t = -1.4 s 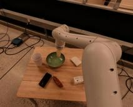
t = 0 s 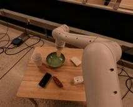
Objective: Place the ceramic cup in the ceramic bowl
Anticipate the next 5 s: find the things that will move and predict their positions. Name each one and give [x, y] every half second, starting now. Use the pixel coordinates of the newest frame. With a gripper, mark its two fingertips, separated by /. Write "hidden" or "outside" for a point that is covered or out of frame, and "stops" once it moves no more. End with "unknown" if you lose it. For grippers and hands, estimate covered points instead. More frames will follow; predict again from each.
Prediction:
translucent white cup: [37, 60] [37, 60] [37, 60] [37, 60] [37, 60] [37, 60] [37, 60] [37, 59] [39, 54] [44, 50] [51, 51]
robot's right gripper: [59, 58]/[60, 49] [59, 58]/[60, 49] [54, 56]/[55, 48] [46, 57]/[45, 48] [38, 62]/[35, 53] [38, 64]/[34, 56] [39, 66]/[36, 59] [38, 63]/[37, 61] [38, 57]/[37, 56] [45, 52]/[44, 52] [52, 53]/[52, 53]

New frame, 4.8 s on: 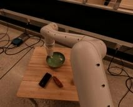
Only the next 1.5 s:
translucent white cup: [49, 50] [53, 53] [55, 55] [56, 57]
robot's right gripper: [50, 52]/[50, 51] [53, 56]/[53, 54] [55, 62]/[54, 54] [56, 64]/[55, 53]

